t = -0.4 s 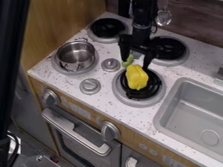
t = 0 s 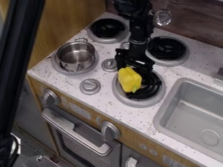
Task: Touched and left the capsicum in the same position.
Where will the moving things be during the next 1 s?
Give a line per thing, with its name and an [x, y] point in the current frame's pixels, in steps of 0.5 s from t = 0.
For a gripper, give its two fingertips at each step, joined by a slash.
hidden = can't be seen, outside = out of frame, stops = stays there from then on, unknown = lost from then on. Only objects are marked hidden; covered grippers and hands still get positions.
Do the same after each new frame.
black robot gripper: [120, 73]/[143, 80] [116, 71]/[138, 72] [115, 70]/[134, 69]

